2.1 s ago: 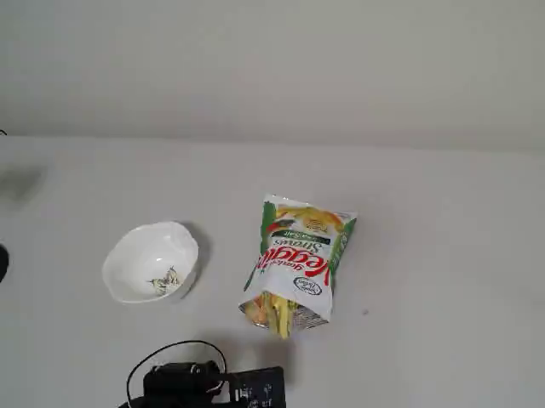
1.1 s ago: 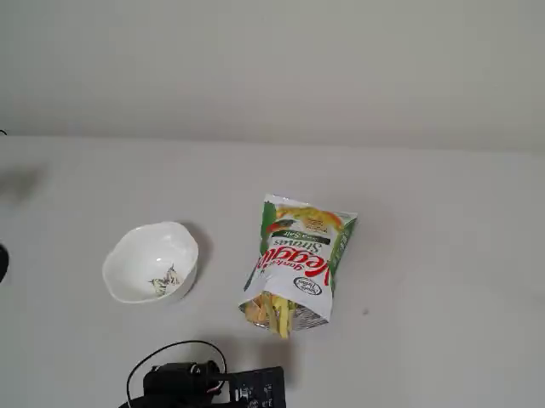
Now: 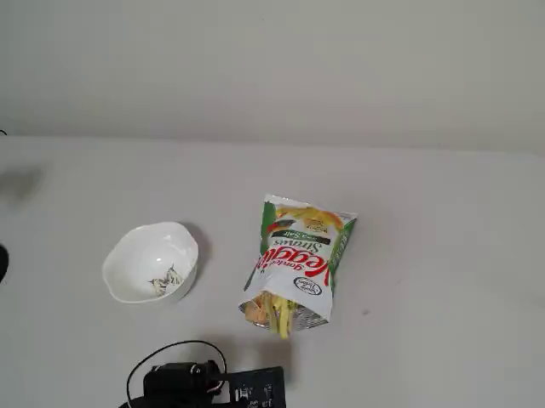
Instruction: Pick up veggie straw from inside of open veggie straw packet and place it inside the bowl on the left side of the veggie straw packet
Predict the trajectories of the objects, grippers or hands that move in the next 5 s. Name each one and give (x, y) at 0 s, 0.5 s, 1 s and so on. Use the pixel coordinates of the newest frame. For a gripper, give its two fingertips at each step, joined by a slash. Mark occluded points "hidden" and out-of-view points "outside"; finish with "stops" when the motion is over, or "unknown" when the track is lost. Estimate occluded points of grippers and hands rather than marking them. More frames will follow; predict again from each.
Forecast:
yellow veggie straw: (284, 318) (284, 318) hidden hidden hidden hidden hidden hidden (307, 323) (303, 321) (285, 317)
black robot gripper: (215, 369)/(208, 367) (217, 362)/(210, 360) (237, 358)/(226, 347) (257, 354)/(241, 335) (269, 347)/(252, 326) (279, 340)/(262, 319) (288, 334)/(271, 313) (291, 332)/(276, 315) (294, 331)/(285, 320) (293, 330)/(287, 323) (273, 331)/(266, 323)

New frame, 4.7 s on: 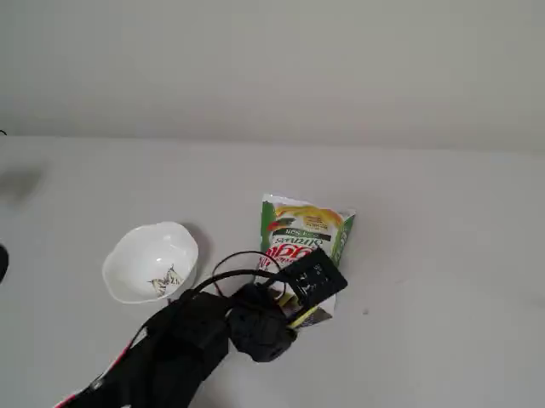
yellow veggie straw: (301, 320) (270, 313) (217, 289) (163, 264) (162, 270) (165, 279) stops
black robot gripper: (291, 330)/(285, 322) (258, 328)/(251, 320) (208, 304)/(200, 297) (158, 280)/(149, 274) (160, 277)/(144, 262) (158, 274)/(140, 255) (170, 283)/(156, 272) (186, 310)/(175, 306) (194, 347)/(185, 343) (202, 366)/(194, 363) (204, 368)/(197, 365)

